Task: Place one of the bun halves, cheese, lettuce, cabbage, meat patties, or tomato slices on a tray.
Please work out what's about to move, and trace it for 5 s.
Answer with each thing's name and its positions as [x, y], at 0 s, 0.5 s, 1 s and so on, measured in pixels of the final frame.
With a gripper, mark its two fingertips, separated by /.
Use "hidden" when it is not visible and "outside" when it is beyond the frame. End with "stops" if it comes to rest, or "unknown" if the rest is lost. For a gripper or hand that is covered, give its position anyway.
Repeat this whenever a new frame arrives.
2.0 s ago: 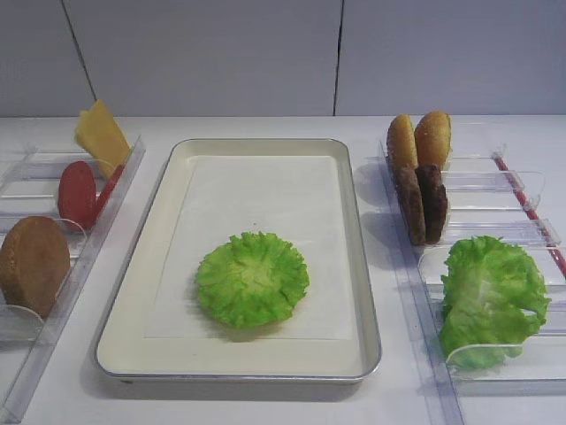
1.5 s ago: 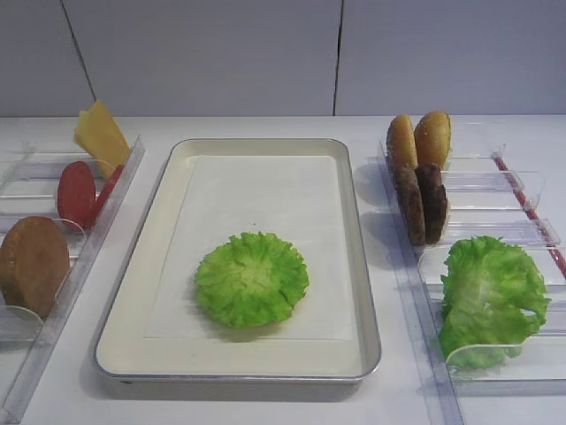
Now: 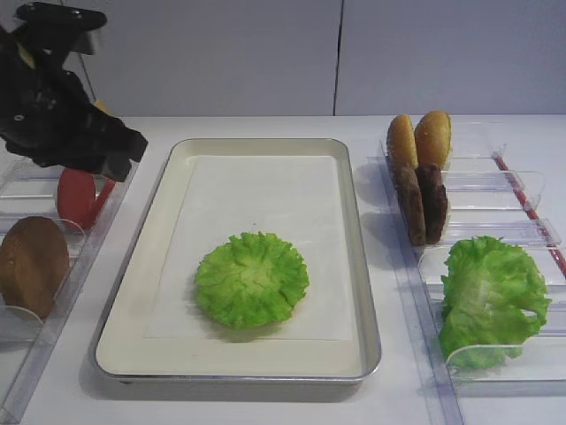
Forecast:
red tomato slice: [104, 196] [103, 196] [97, 196] [137, 167] [213, 206] [247, 241] [244, 258] [236, 263] [228, 267] stops
round green lettuce leaf: [252, 280] [252, 280] [252, 280] [252, 280] [252, 280] [252, 280] [251, 280] [245, 279] [240, 279] stops
robot's left gripper: [91, 167]/[124, 176] [108, 173]/[137, 183] [116, 184]/[121, 186] [122, 145]/[125, 146] [230, 192]/[233, 192] [257, 229]/[259, 228] [250, 244]/[252, 243] [241, 252]/[256, 243] [229, 252]/[267, 241] [215, 213]/[256, 211] [78, 145]/[121, 166]

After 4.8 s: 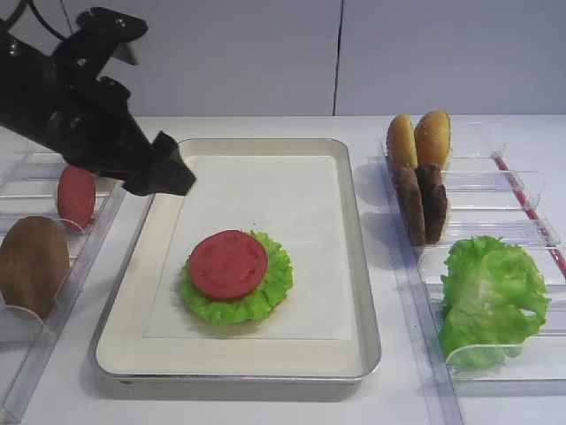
robot's left gripper: [150, 163]/[188, 186] outside/[52, 139] outside outside outside outside outside stops

